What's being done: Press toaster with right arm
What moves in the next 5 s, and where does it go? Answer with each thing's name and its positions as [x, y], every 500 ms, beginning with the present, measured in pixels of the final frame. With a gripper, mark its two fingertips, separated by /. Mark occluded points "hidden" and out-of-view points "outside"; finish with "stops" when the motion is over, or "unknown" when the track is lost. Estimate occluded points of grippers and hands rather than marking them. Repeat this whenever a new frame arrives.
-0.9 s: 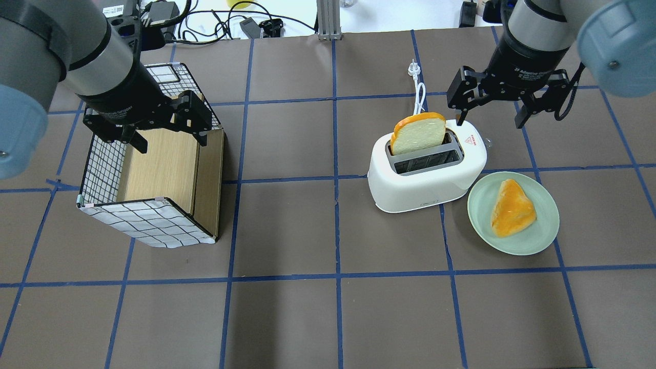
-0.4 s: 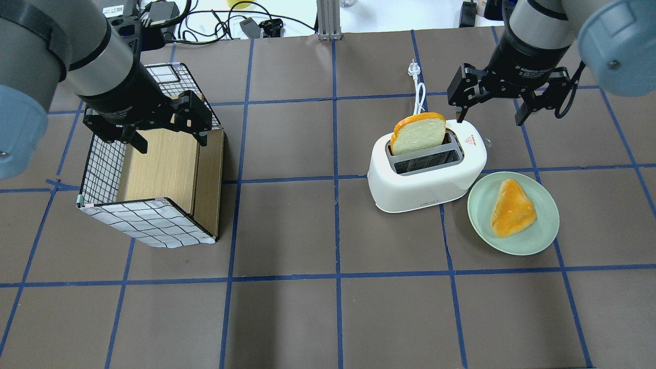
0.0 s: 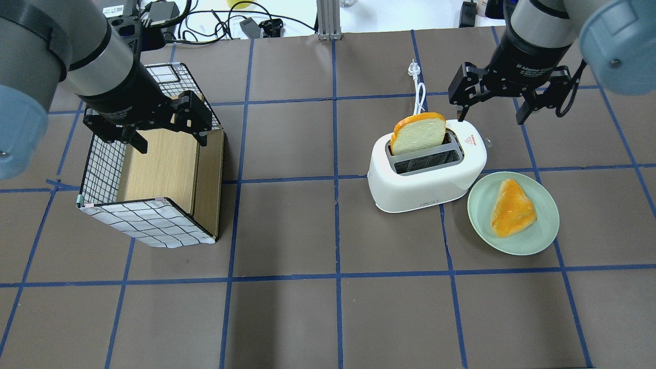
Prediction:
robot's right gripper: [462, 117]/[517, 120] [467, 116]/[522, 119] [467, 114]/[522, 118] [485, 103]/[538, 110] [509, 107]/[531, 111] [514, 119]/[514, 119] [497, 129]/[497, 129] [489, 138]/[489, 138] [486, 144]/[486, 144] stops

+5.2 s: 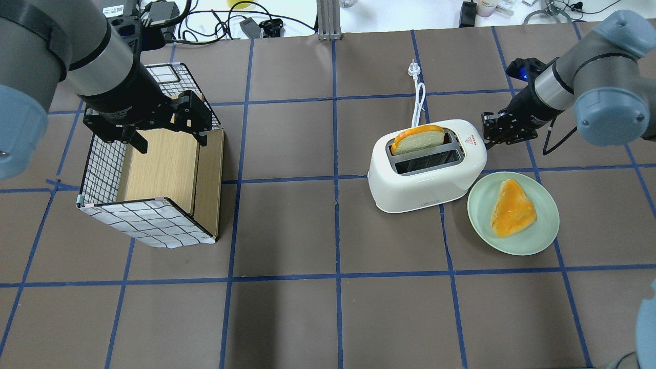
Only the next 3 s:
robot's right gripper: [482, 147]/[483, 147] [482, 148]/[482, 148] [483, 145]/[485, 145] [490, 134]/[511, 139] [505, 126]/[548, 133] [506, 113]/[557, 119] [470, 118]/[524, 122]

